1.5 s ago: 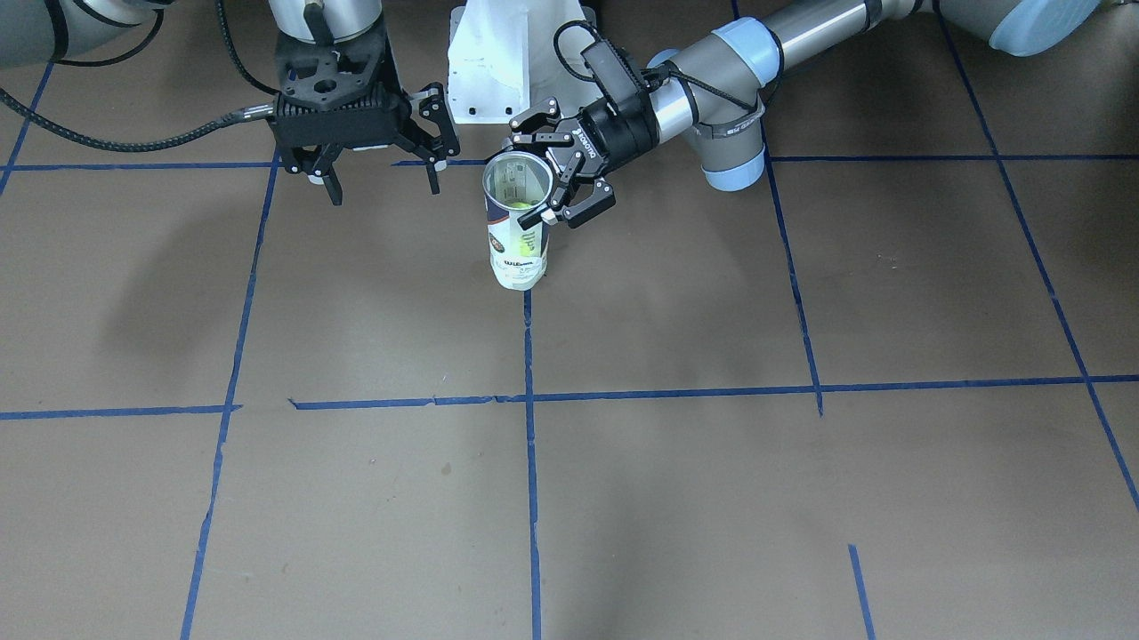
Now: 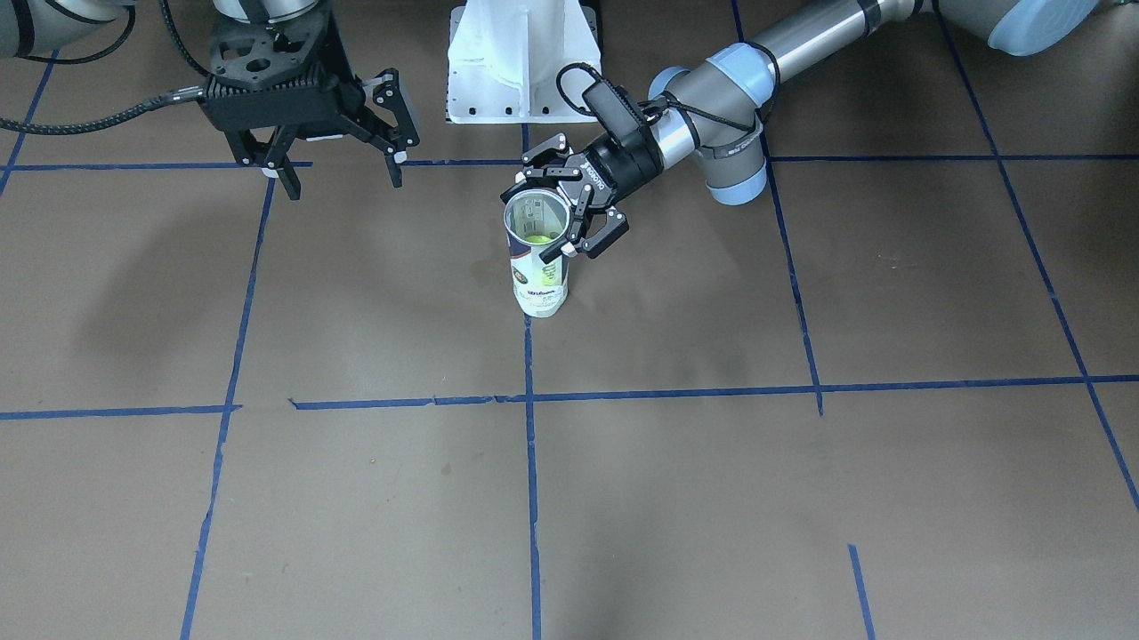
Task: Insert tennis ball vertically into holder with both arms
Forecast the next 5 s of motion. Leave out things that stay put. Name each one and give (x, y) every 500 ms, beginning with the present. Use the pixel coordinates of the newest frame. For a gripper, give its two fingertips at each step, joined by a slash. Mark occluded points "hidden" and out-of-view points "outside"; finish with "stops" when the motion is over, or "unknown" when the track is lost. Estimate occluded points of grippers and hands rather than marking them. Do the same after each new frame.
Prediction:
robot's left gripper: (542, 259)/(505, 204) (533, 237)/(496, 181) (527, 204)/(487, 144) (541, 217)/(493, 161) (645, 267)/(585, 218) (859, 341)/(784, 290) outside/(1060, 329) outside outside outside outside
robot's right gripper: (399, 176)/(306, 189) (399, 176)/(306, 188) (355, 185)/(259, 202) (155, 218)/(44, 246) outside outside outside outside outside outside outside

